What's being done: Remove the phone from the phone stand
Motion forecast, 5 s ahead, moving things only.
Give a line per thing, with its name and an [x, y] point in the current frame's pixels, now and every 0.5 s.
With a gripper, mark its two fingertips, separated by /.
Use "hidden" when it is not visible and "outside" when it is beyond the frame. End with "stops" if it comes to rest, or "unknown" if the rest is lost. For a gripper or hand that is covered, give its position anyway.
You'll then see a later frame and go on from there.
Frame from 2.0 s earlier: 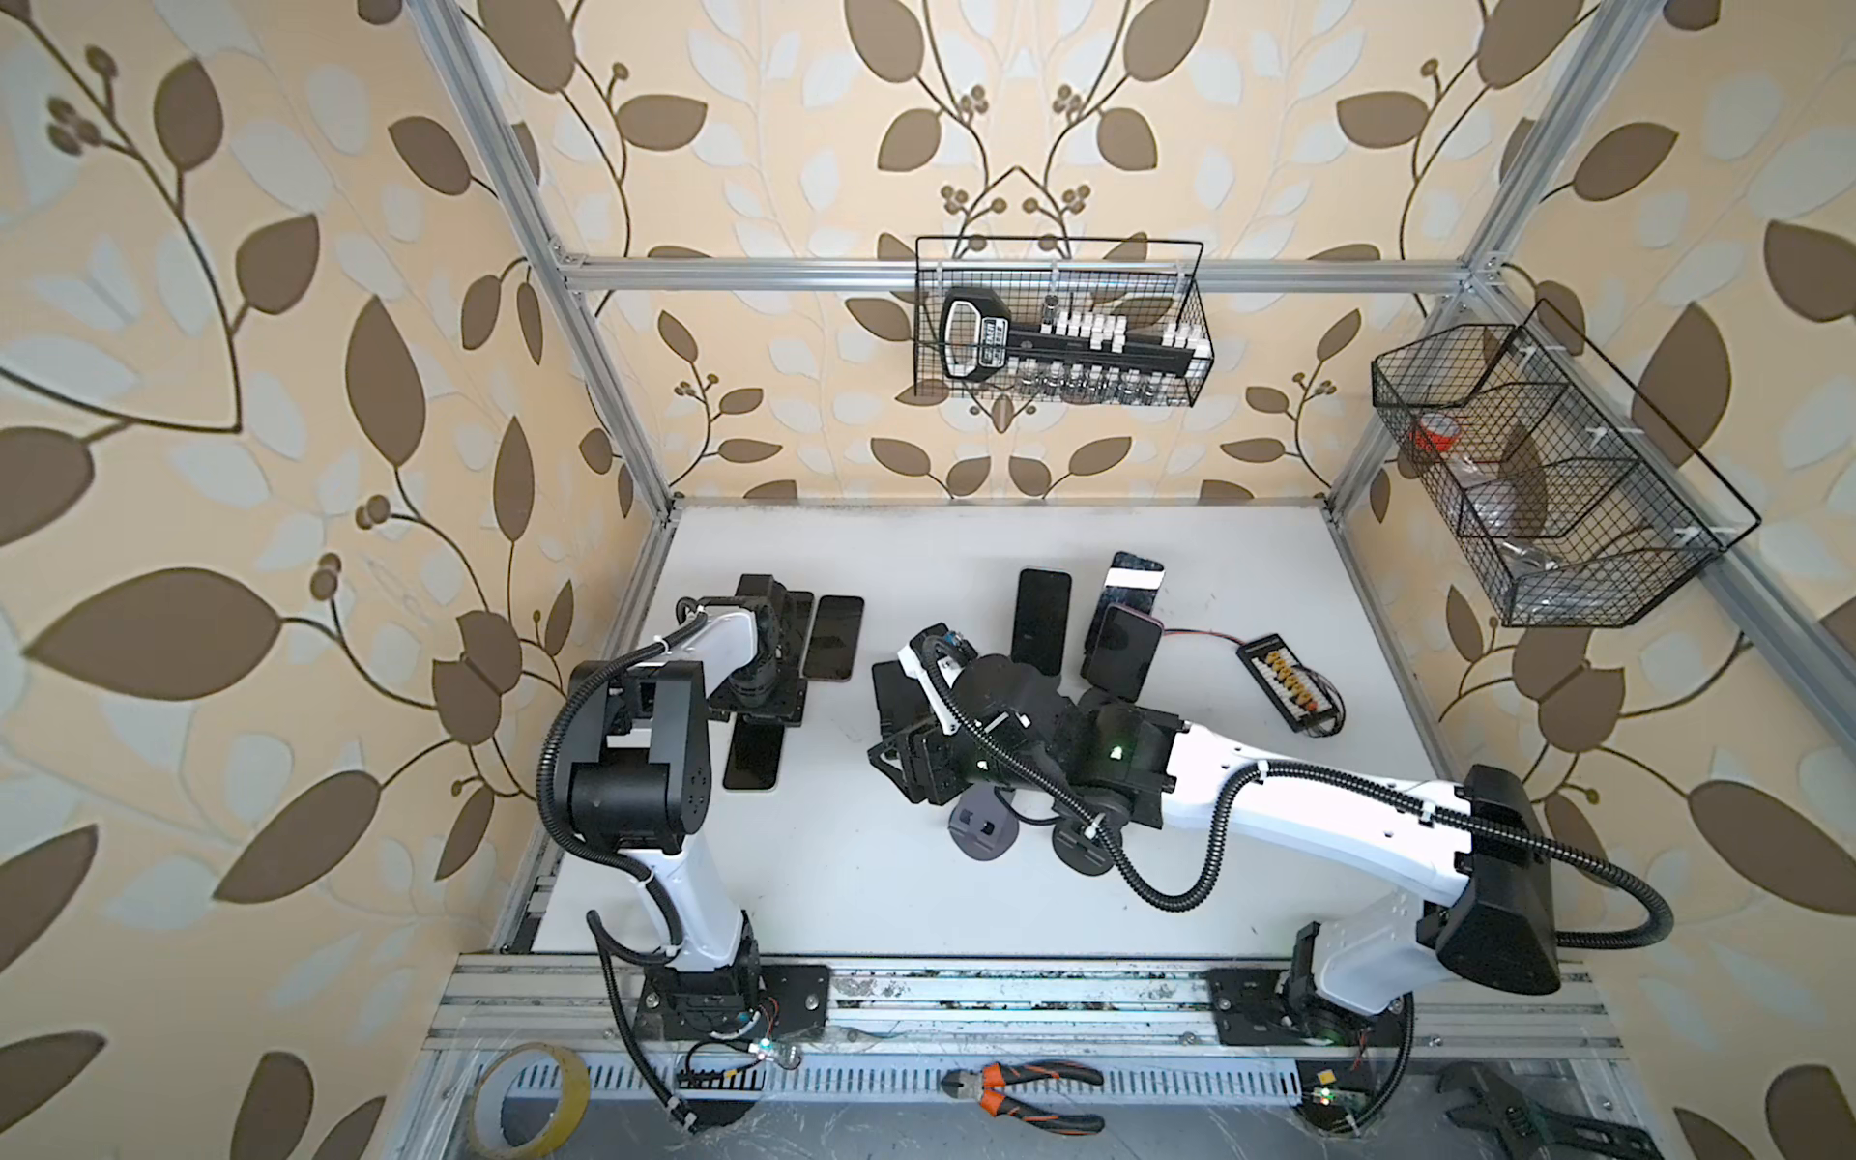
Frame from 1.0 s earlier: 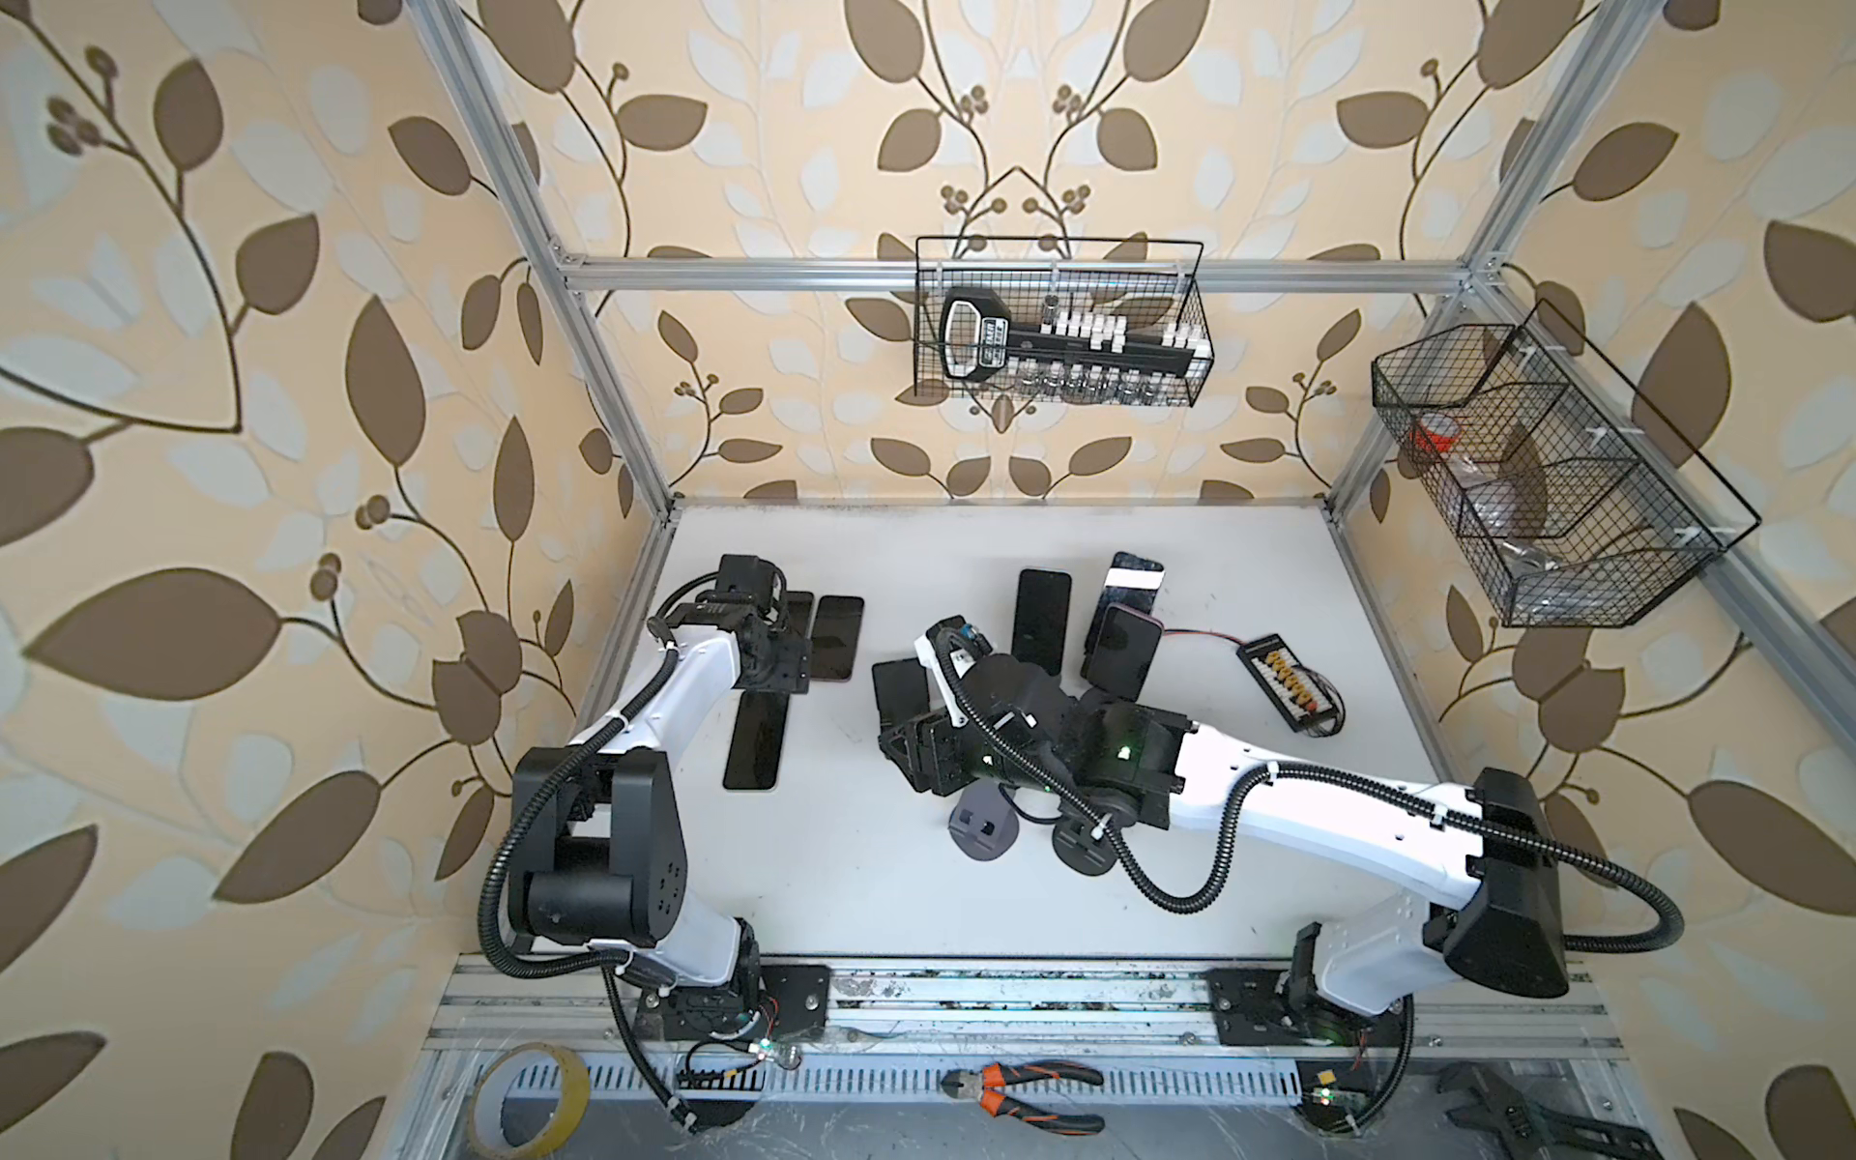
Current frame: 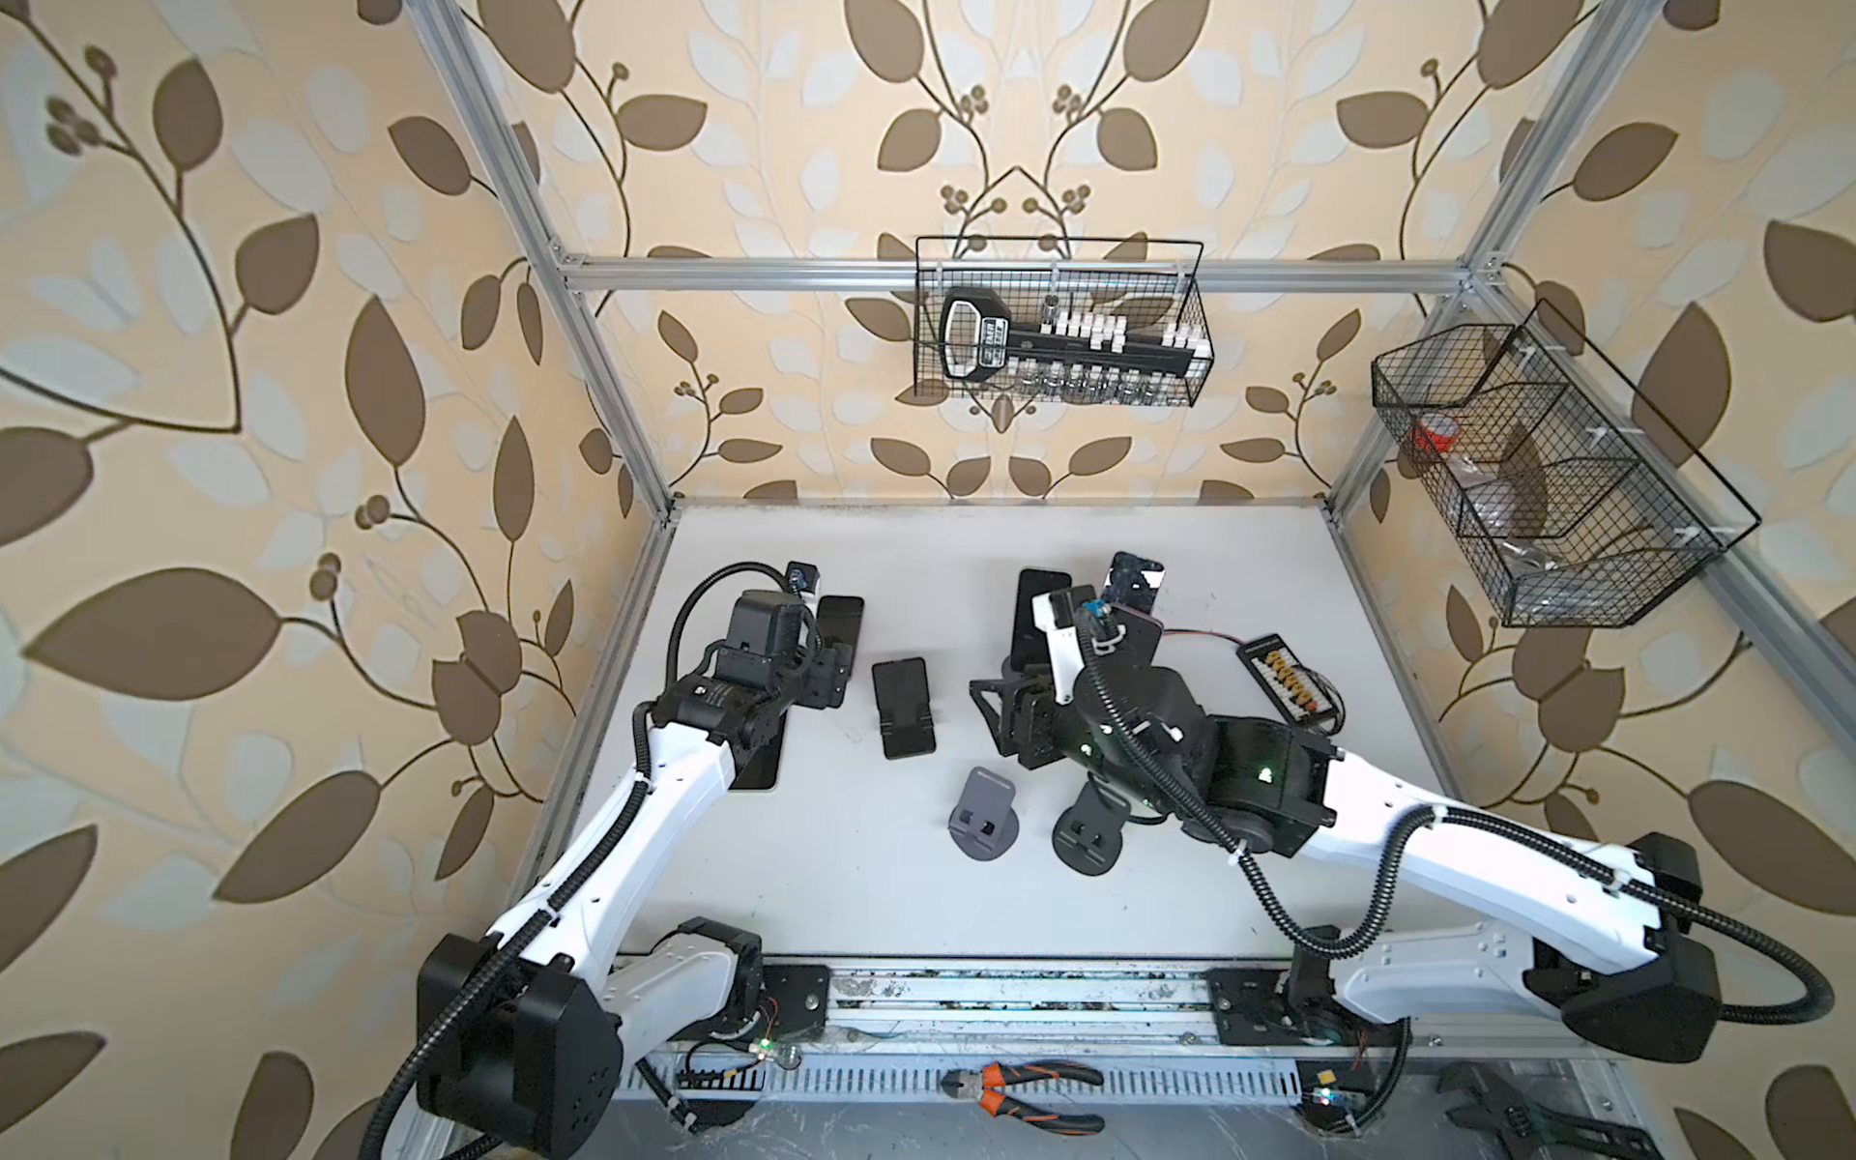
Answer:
robot's left gripper: [775, 645]/[841, 659] [826, 642]/[890, 661] [892, 632]/[955, 659] [923, 633]/[988, 659] [960, 635]/[1023, 664] [1017, 643]/[1079, 681] [1038, 648]/[1098, 689] [1064, 639]/[1125, 685] [1084, 636]/[1147, 682] [1090, 646]/[1151, 691] [1094, 628]/[1158, 669]
robot's right gripper: [973, 687]/[1024, 674] [1124, 733]/[1174, 732] [1183, 751]/[1237, 759] [1171, 744]/[1226, 751] [1191, 707]/[1249, 715] [1203, 680]/[1260, 690] stops

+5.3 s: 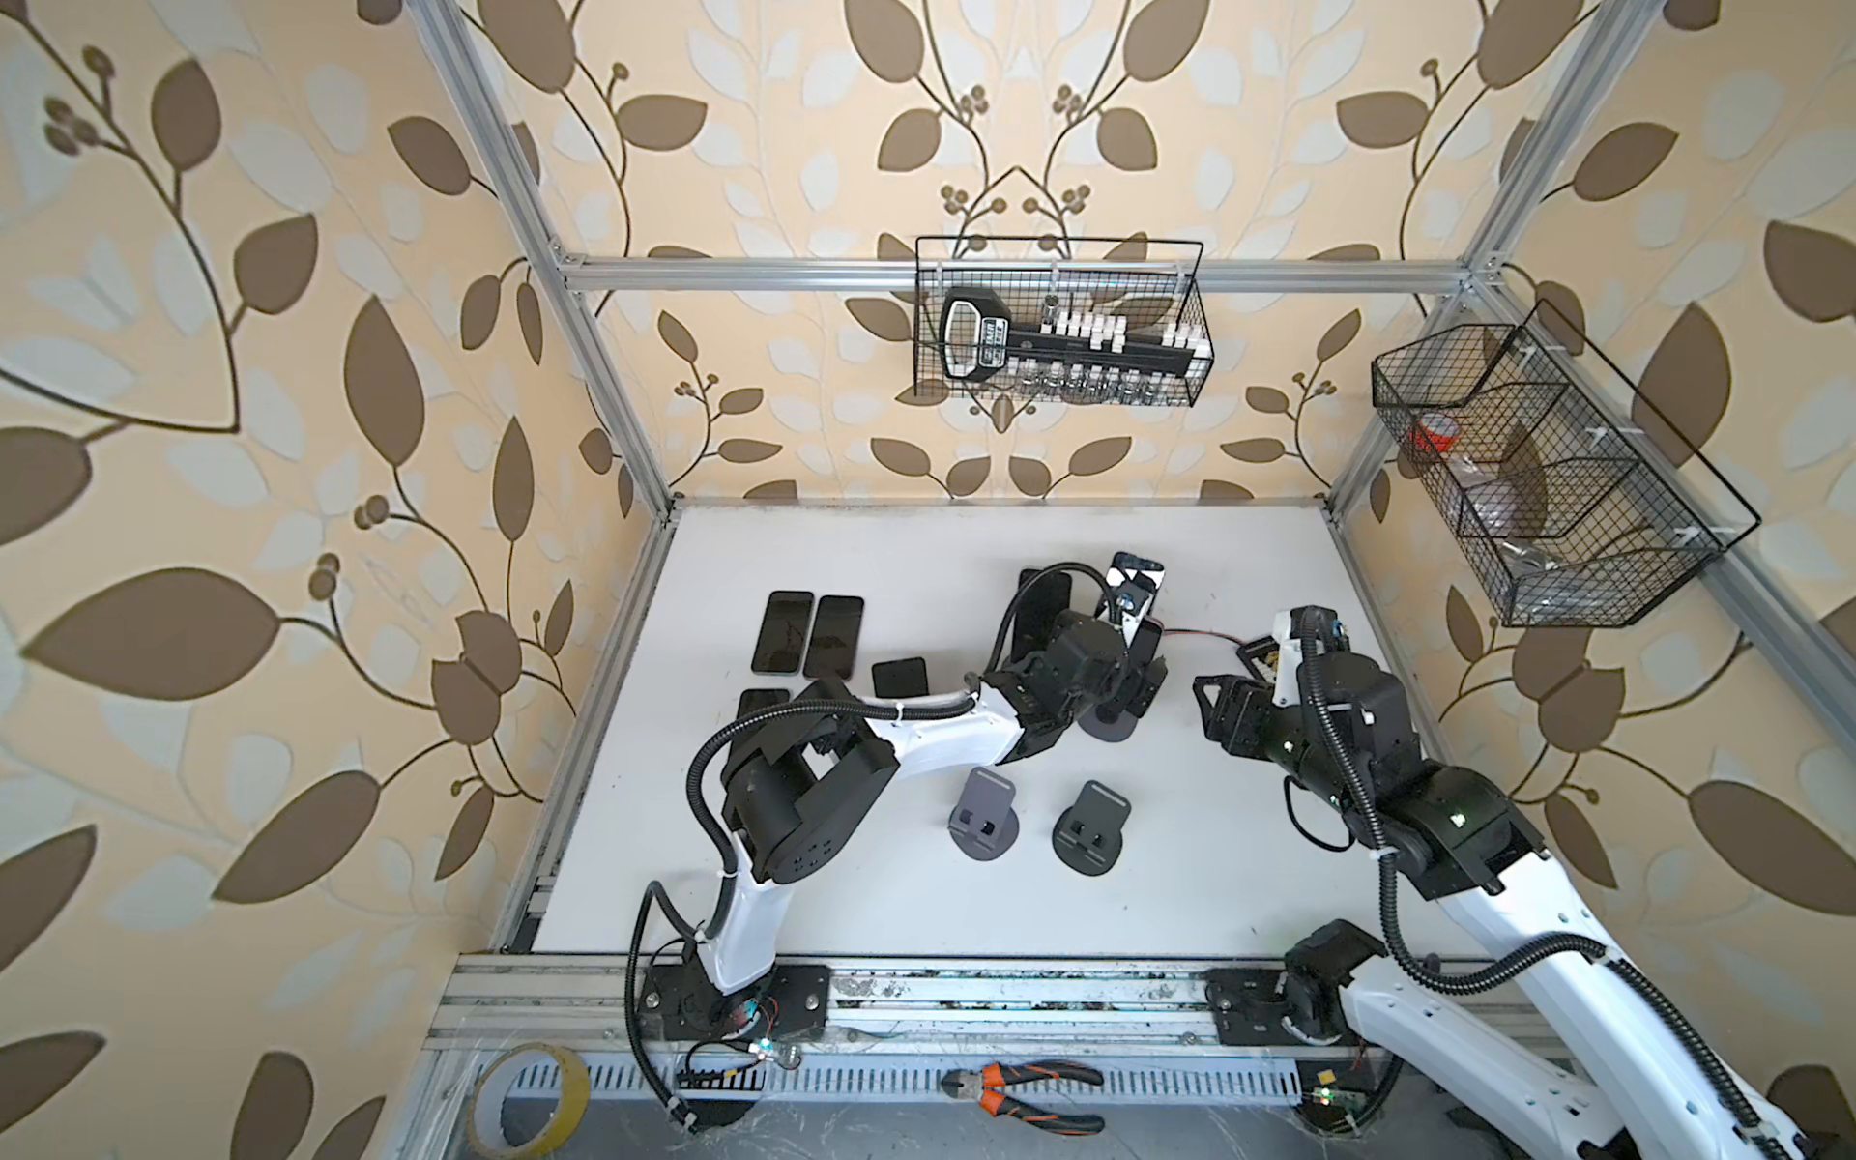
black phone with pink edge: [1122, 652] [1122, 652] [1122, 652] [1122, 652] [1124, 649] [1126, 643] [1127, 636] [1128, 629] [1075, 632] [1023, 635] hidden
robot's left gripper: [1098, 623]/[1162, 662] [1101, 618]/[1161, 654] [1107, 620]/[1155, 647] [1107, 620]/[1155, 647] [1110, 620]/[1157, 648] [1112, 607]/[1161, 635] [1112, 603]/[1162, 631] [1112, 584]/[1165, 612] [1083, 575]/[1139, 602] [998, 580]/[1059, 610] [915, 611]/[978, 641]
robot's right gripper: [1197, 683]/[1248, 693] [1202, 694]/[1254, 704] [1206, 697]/[1258, 707] [1208, 699]/[1259, 709] [1209, 700]/[1260, 711] [1212, 697]/[1261, 709] [1210, 693]/[1259, 705] [1205, 688]/[1252, 701] [1185, 662]/[1226, 675] [1131, 655]/[1166, 667] [1054, 664]/[1091, 665]

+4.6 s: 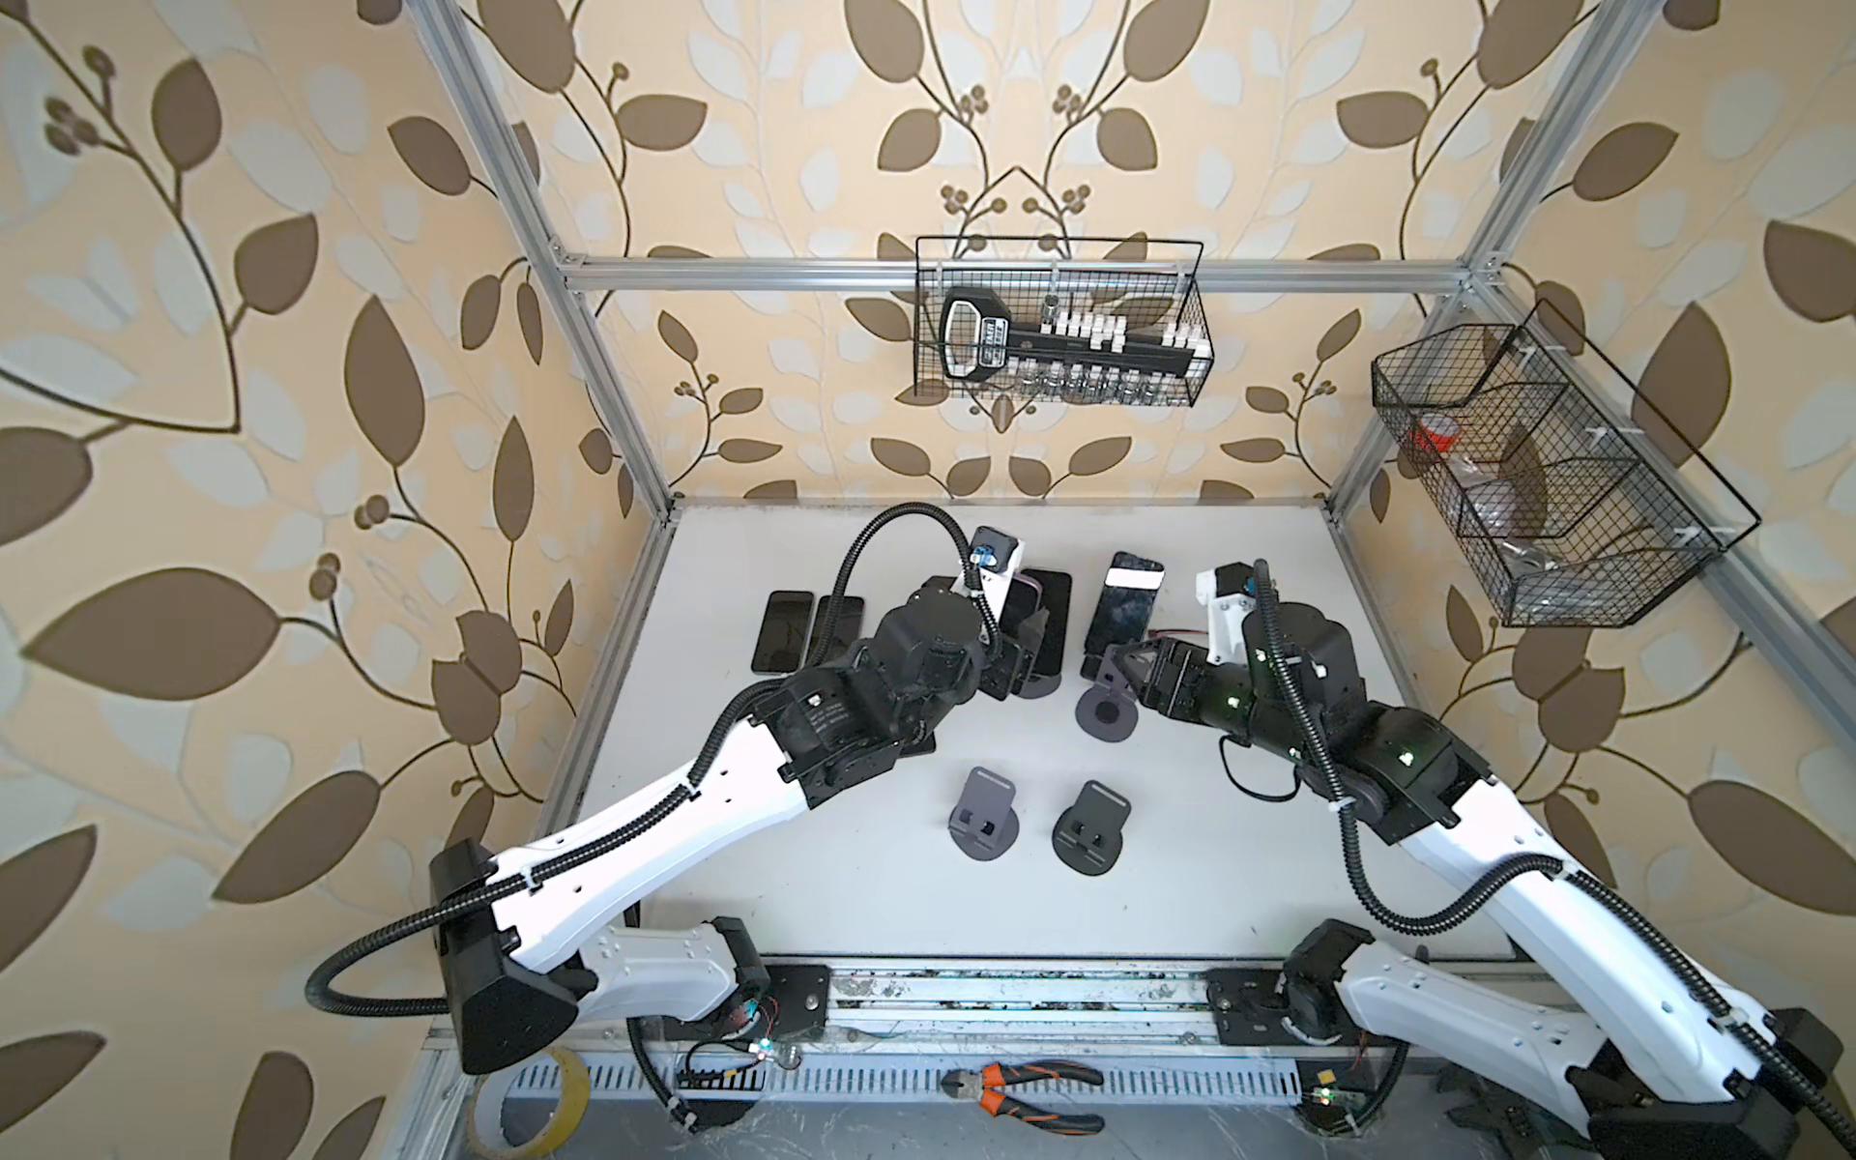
black phone with pink edge: [1012, 635] hidden hidden [795, 739] [791, 745] [793, 744] [800, 740] [810, 744] stops
robot's left gripper: [981, 585]/[1042, 616] [896, 619]/[960, 648] [819, 663]/[886, 683] [761, 688]/[829, 699] [761, 709]/[824, 717] [766, 712]/[825, 713] [775, 710]/[831, 712] [788, 722]/[840, 724] [805, 723]/[855, 724] stops
robot's right gripper: [1115, 654]/[1151, 664] [1035, 669]/[1073, 667] [963, 704]/[1002, 692] [943, 733]/[981, 719] [915, 775]/[954, 756] [914, 775]/[953, 754] [904, 780]/[943, 757] [885, 781]/[924, 754] stops

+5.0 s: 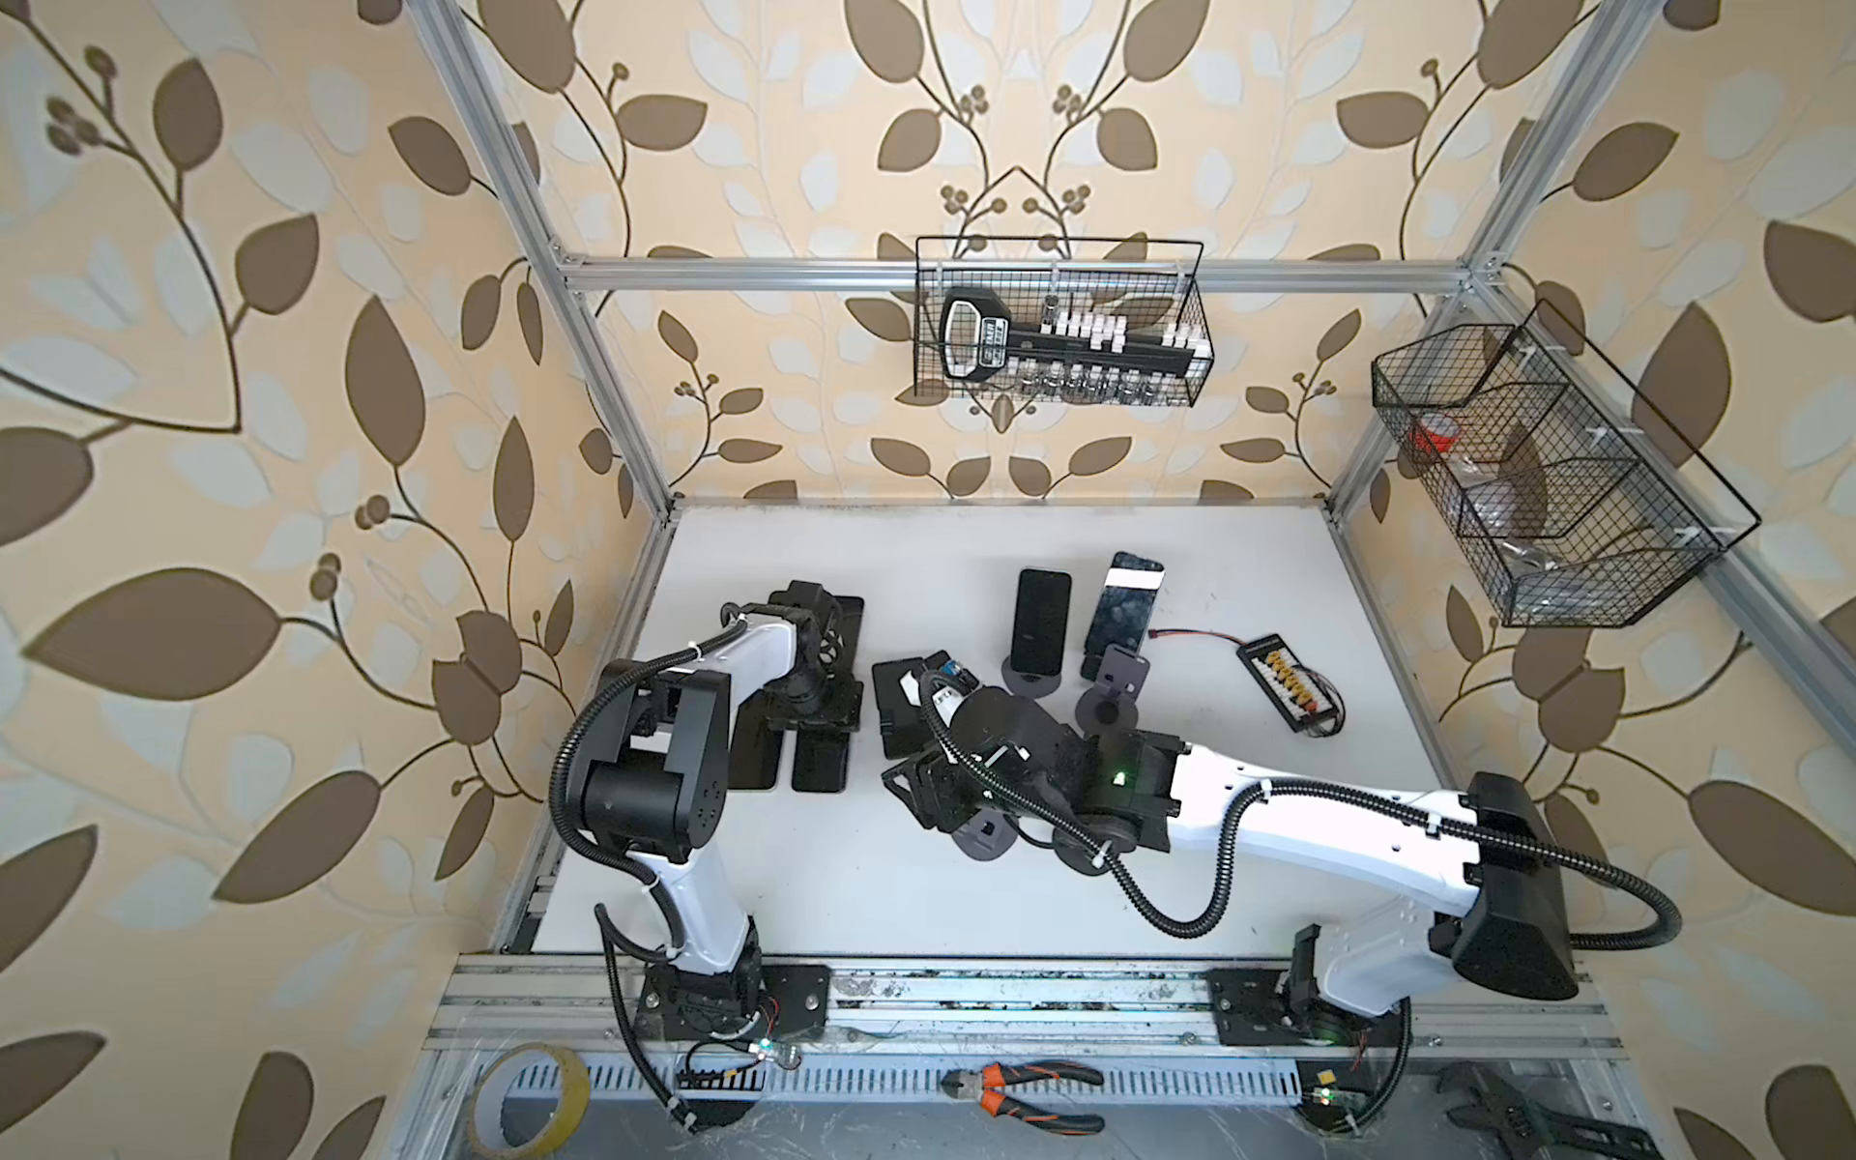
robot's left gripper: [806, 727]/[855, 727] [805, 725]/[857, 726] [804, 720]/[856, 720] [801, 703]/[854, 704] [795, 683]/[849, 684] [785, 671]/[841, 673] [772, 647]/[831, 650] [799, 627]/[856, 635] [825, 629]/[880, 642] [847, 630]/[902, 648] [883, 620]/[939, 646]
robot's right gripper: [886, 778]/[925, 752] [889, 777]/[929, 753] [898, 771]/[939, 749] [905, 766]/[947, 745] [911, 763]/[954, 743] [915, 756]/[959, 738] [958, 703]/[1003, 690] [1003, 669]/[1049, 662] [1019, 654]/[1066, 650] [1052, 622]/[1101, 623] [1041, 616]/[1095, 616]

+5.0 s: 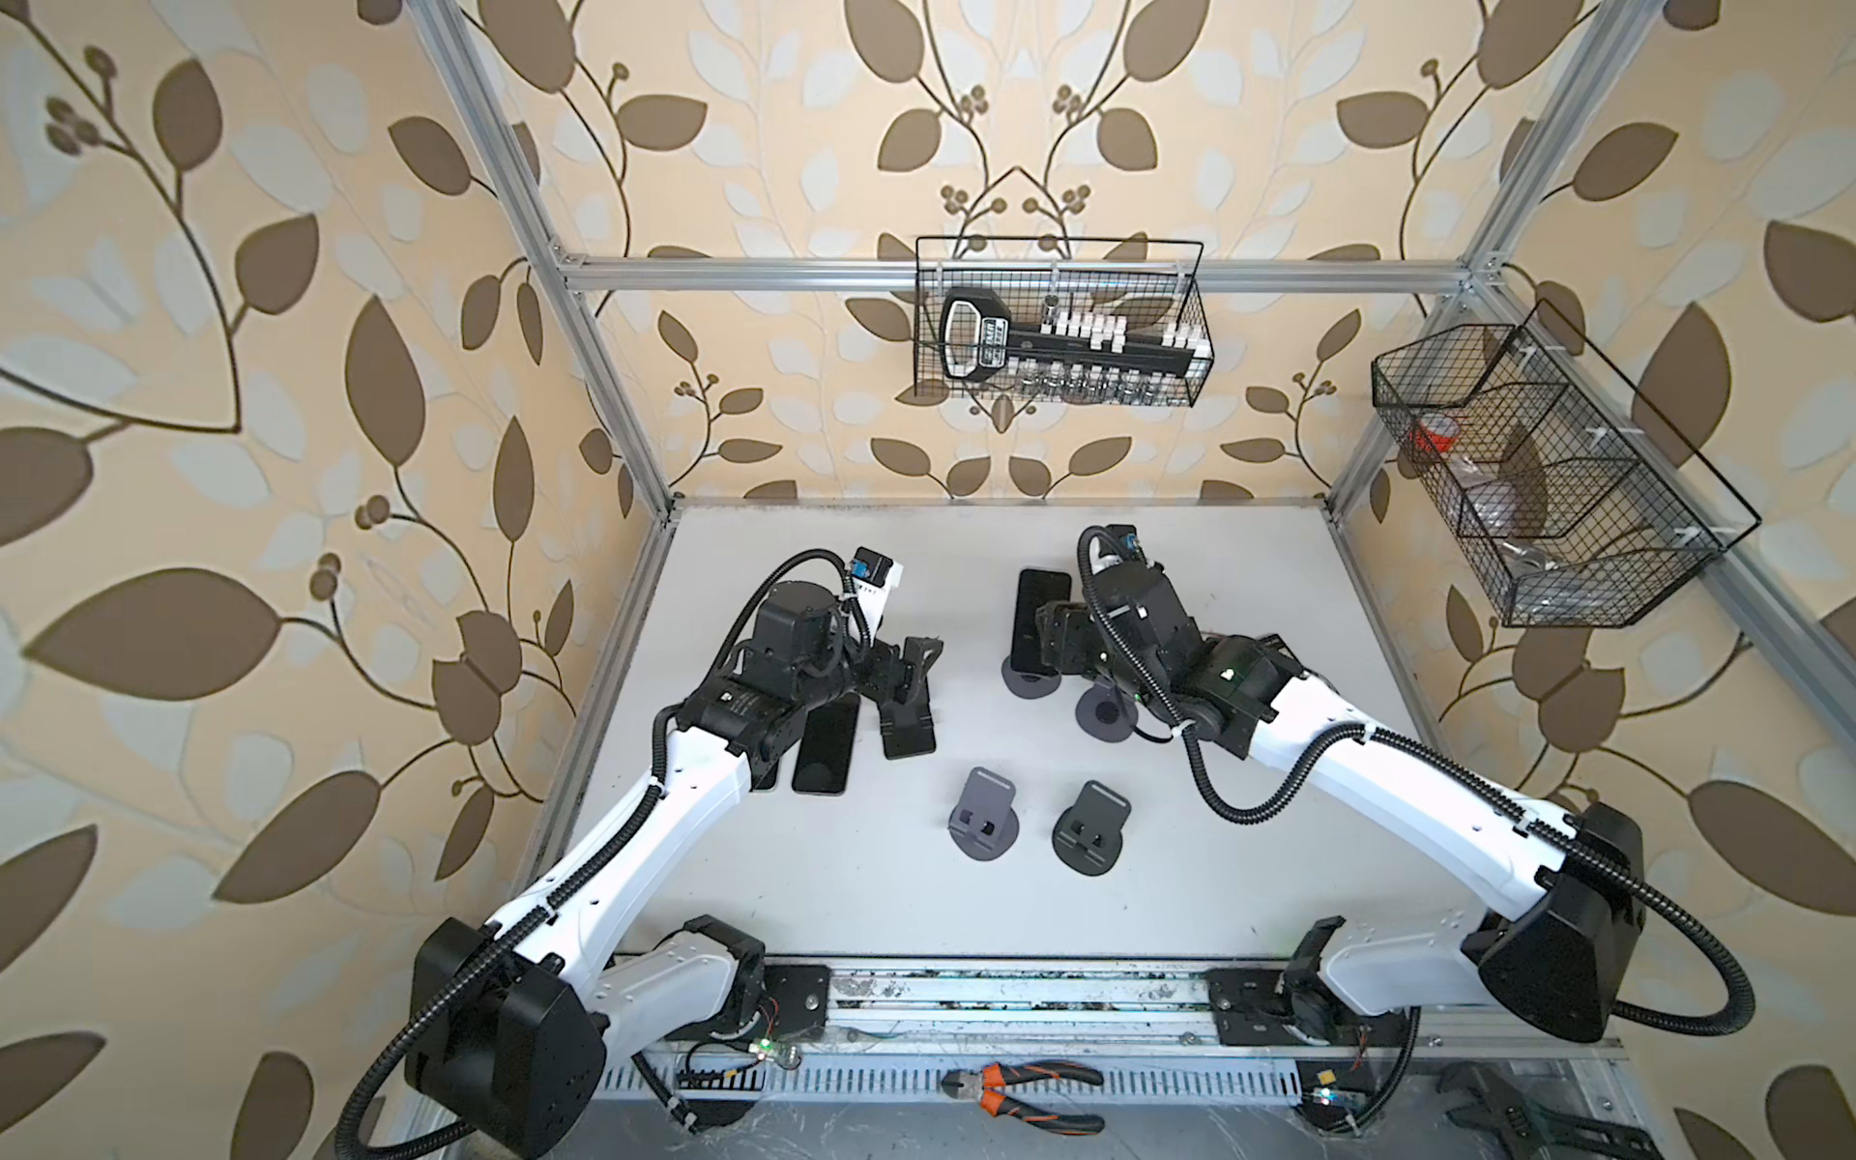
robot's right gripper: [1040, 615]/[1096, 616] [1034, 612]/[1098, 617] [1017, 601]/[1092, 613] [1010, 611]/[1084, 621] [1002, 613]/[1075, 622] [991, 614]/[1064, 620] [987, 611]/[1056, 617] [994, 610]/[1058, 614] [998, 606]/[1066, 610] stops

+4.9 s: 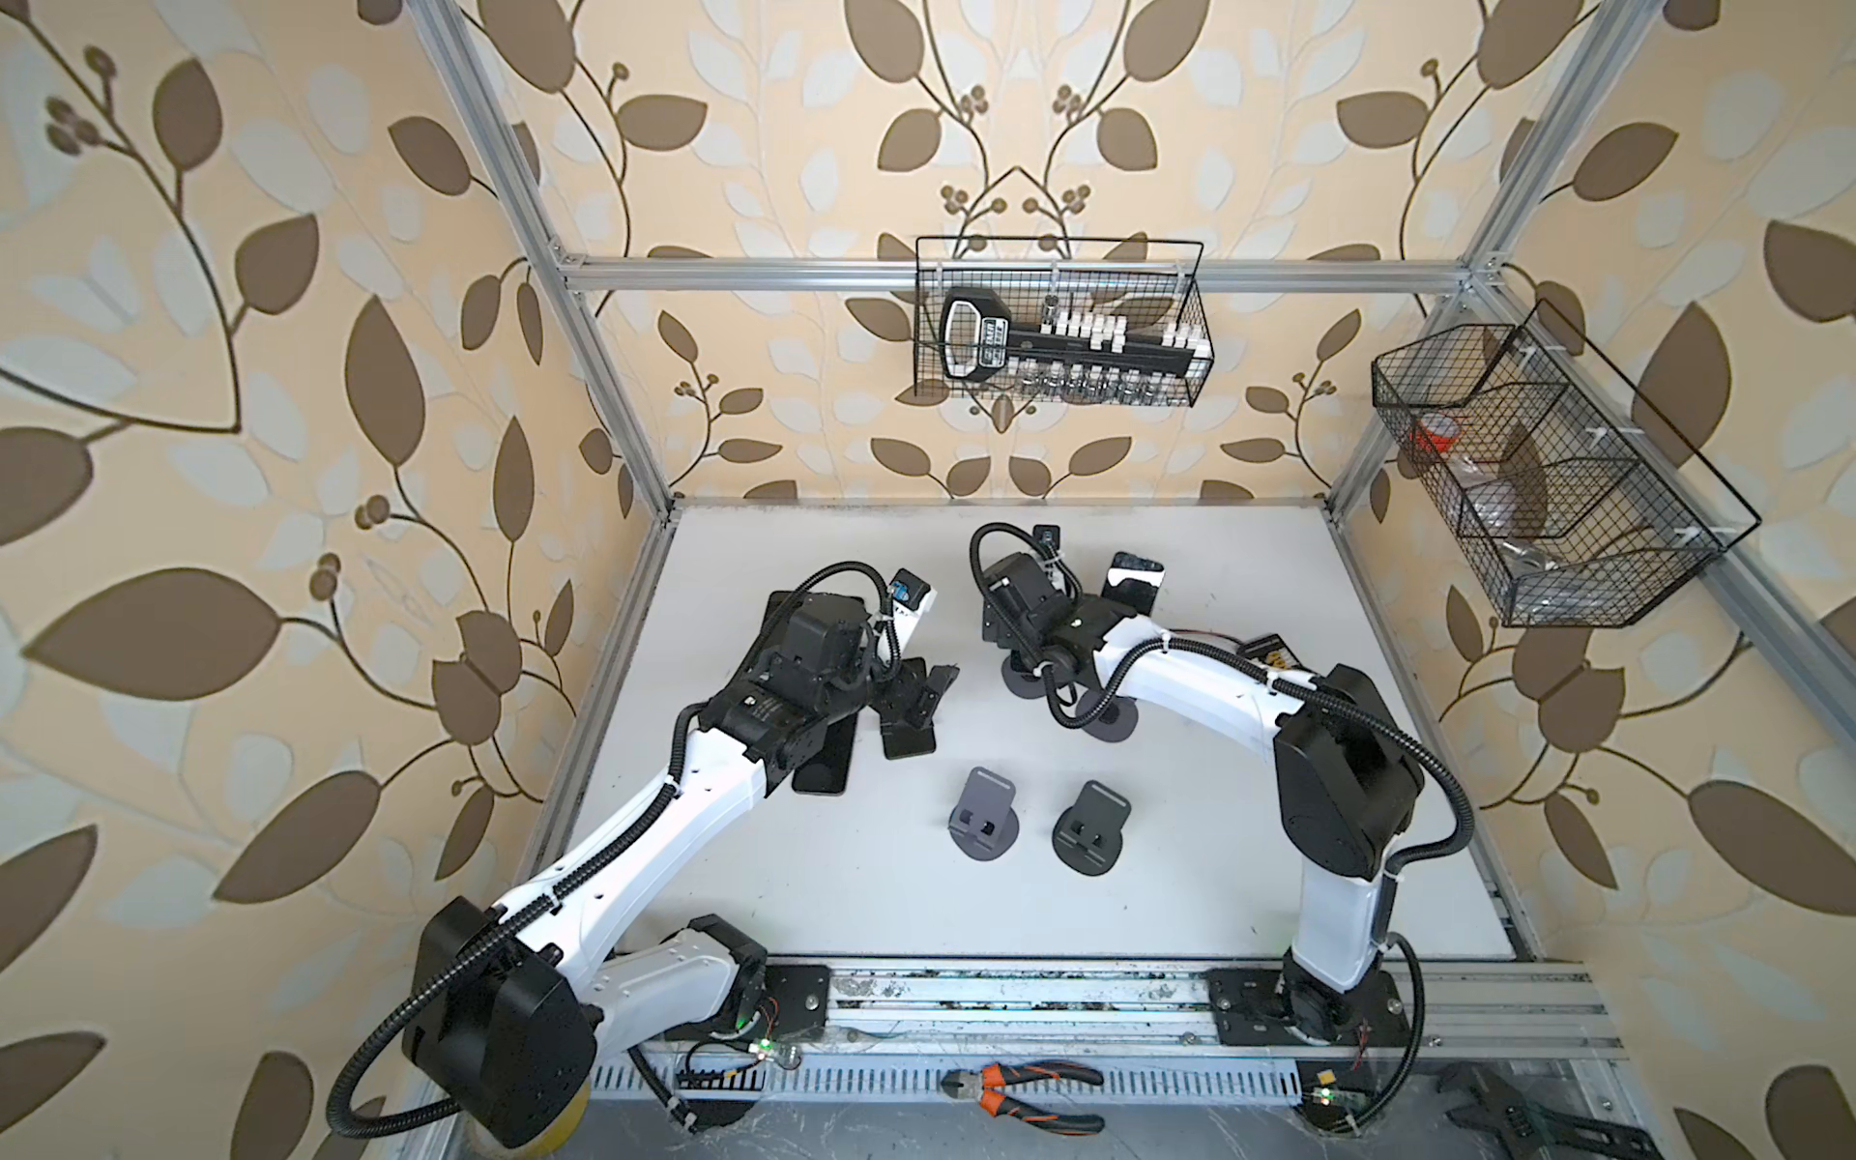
plain black phone: [1038, 621] [1038, 621] [1038, 621] [1038, 621] [1038, 621] [1038, 621] [1035, 619] [1032, 616] [1034, 622] [1056, 659] [1094, 689]
robot's left gripper: [892, 628]/[954, 672] [896, 635]/[957, 680] [899, 637]/[959, 684] [900, 641]/[960, 688] [903, 642]/[962, 690] [904, 643]/[964, 692] [905, 643]/[964, 692] [902, 642]/[962, 691] [899, 643]/[961, 689] [899, 628]/[964, 672] [939, 654]/[1000, 703]
robot's right gripper: [1003, 602]/[1073, 607] [1009, 605]/[1076, 610] [1018, 601]/[1080, 607] [1016, 603]/[1075, 608] [1012, 602]/[1065, 607] [1014, 602]/[1063, 607] [1013, 600]/[1063, 605] [1012, 586]/[1063, 590] [998, 593]/[1050, 597] [1005, 629]/[1058, 630] [1055, 668]/[1109, 668]

